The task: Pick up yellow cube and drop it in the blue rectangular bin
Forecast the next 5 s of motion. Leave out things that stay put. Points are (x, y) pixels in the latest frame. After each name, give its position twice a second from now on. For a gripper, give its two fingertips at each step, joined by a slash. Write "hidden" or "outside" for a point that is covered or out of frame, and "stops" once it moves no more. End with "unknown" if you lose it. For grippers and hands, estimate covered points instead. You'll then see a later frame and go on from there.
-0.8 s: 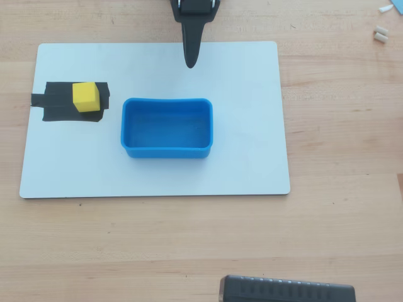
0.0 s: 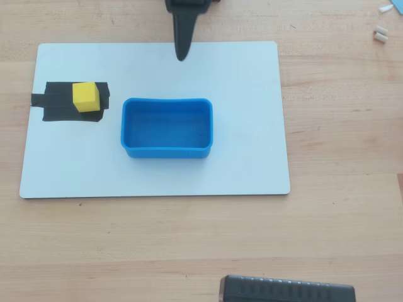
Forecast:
yellow cube: (86, 97) (86, 97) (86, 97) (86, 97) (86, 97) (86, 97) (95, 88) (133, 95) (166, 104) (176, 124) (183, 135)
gripper: (181, 60)/(181, 60) (142, 35)/(142, 35) (87, 59)/(87, 59) (81, 76)/(81, 80) (79, 72)/(81, 103) (87, 81)/(89, 113) (97, 81)/(98, 100) (142, 58)/(140, 79) (167, 102)/(167, 122) (174, 118)/(174, 136) (177, 103)/(179, 127)

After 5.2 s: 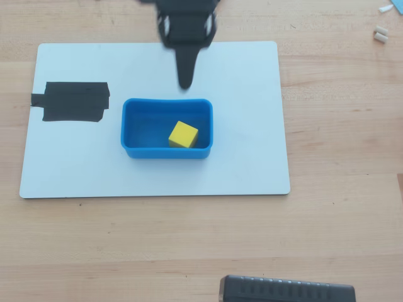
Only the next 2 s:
gripper: (183, 81)/(184, 87) (191, 56)/(191, 56) (192, 69)/(192, 69) (192, 73)/(192, 73) (192, 73)/(192, 73)

